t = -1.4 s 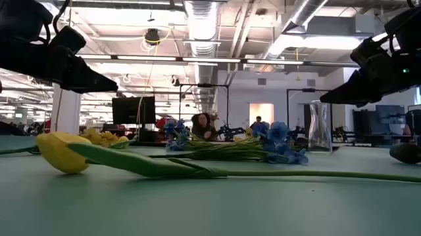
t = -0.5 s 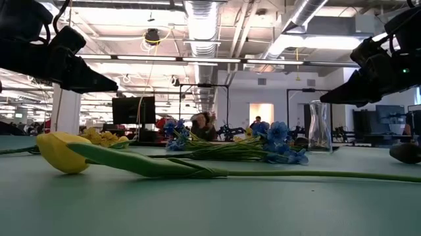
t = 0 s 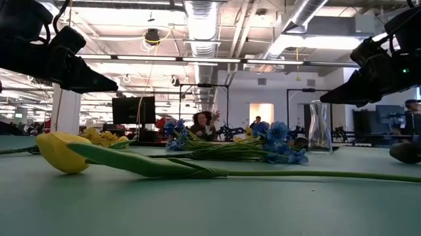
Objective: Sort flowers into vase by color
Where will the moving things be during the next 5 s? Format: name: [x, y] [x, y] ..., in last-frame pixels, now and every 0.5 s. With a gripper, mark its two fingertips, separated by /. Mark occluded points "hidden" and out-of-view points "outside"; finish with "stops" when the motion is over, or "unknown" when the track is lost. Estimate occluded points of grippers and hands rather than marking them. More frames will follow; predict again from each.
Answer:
dark purple tulip: [407, 153] [407, 153] [407, 153] [407, 153] [407, 153] [407, 153] [407, 153] [407, 153] [407, 153] [407, 153] [383, 144]
robot's left gripper: [116, 89]/[115, 87] [116, 89]/[115, 87] [117, 87]/[115, 89] [117, 85]/[115, 77] [113, 94]/[118, 87] [125, 63]/[127, 57] [138, 63]/[141, 60] [141, 62]/[143, 58] [142, 53]/[143, 47] [142, 61]/[142, 55] [142, 63]/[142, 58]
robot's right gripper: [320, 102]/[320, 103] [320, 102]/[320, 103] [320, 102]/[320, 103] [319, 102]/[319, 103] [317, 99]/[318, 100] [312, 52]/[312, 54] [359, 70]/[361, 72] outside outside outside outside

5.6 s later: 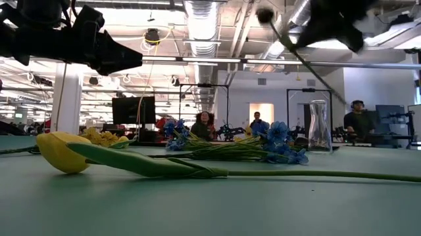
dark purple tulip: [291, 45] [261, 31] [189, 18] hidden hidden hidden hidden hidden hidden hidden hidden
robot's left gripper: [142, 63]/[142, 58] [141, 64]/[142, 58] [141, 66]/[142, 60] [139, 73]/[141, 69] [138, 77]/[140, 74] [135, 87]/[136, 86] stops
robot's right gripper: [287, 49]/[287, 50] outside outside outside outside outside outside outside outside outside outside

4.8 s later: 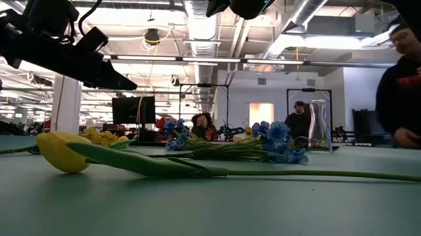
robot's left gripper: [133, 88]/[136, 88] [133, 88]/[136, 88] [133, 88]/[136, 88] [133, 88]/[136, 88] [132, 90]/[135, 91] [131, 92]/[134, 93] [130, 96]/[132, 97] [131, 93]/[134, 93] [135, 84]/[138, 82] [130, 82]/[134, 76] [74, 86]/[83, 82]
robot's right gripper: outside outside outside outside outside/[123, 25] [178, 48]/[182, 68] [234, 97]/[231, 105] [241, 80]/[241, 86] [226, 93]/[229, 96] [217, 97]/[216, 98] [219, 96]/[216, 96]

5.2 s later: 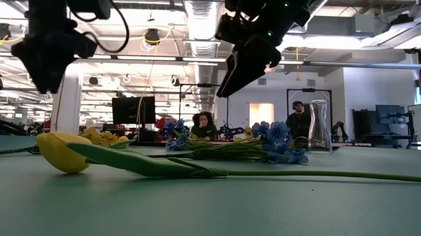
dark purple tulip: [21, 150] [21, 150] [21, 150] [21, 150] [21, 150] [21, 147] [21, 129] [21, 112] [44, 100] [83, 91] [112, 86]
small yellow flower bunch: [103, 138] [103, 138] [103, 138] [103, 138] [103, 138] [104, 138] [108, 137] [112, 136] [111, 136] [108, 138] [107, 138]
robot's left gripper: [44, 93]/[53, 93] outside/[7, 103] outside outside outside outside outside [18, 122]/[18, 122] [73, 87]/[73, 87] [122, 54]/[122, 54] [146, 57]/[146, 57]
robot's right gripper: [222, 97]/[218, 97] [225, 99]/[221, 99] [225, 98]/[220, 98] [225, 97]/[219, 98] [225, 96]/[219, 98] [225, 96]/[219, 98] [226, 97]/[219, 98] [228, 98]/[221, 100] [224, 96]/[214, 94] [206, 85]/[191, 68] [179, 58]/[169, 35]

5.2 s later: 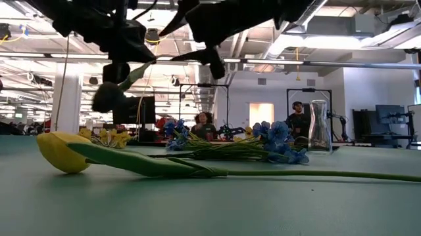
dark purple tulip: [122, 86] [120, 90] [121, 91] [123, 92] [141, 79] [164, 62] [187, 46] hidden hidden hidden hidden
robot's left gripper: [154, 61]/[154, 61] [155, 62]/[155, 62] [154, 62]/[154, 62] [153, 60]/[153, 60] [152, 58]/[152, 57] [153, 59]/[153, 48] [144, 55]/[145, 48] [139, 57]/[139, 52] [135, 78]/[137, 74] [133, 86]/[134, 82] [133, 86]/[134, 82]
robot's right gripper: [171, 62]/[162, 38] [164, 73]/[156, 51] [155, 61]/[150, 47] [153, 58]/[151, 51] [150, 56]/[150, 55] [152, 60]/[152, 60] [180, 35]/[180, 35] outside outside outside outside

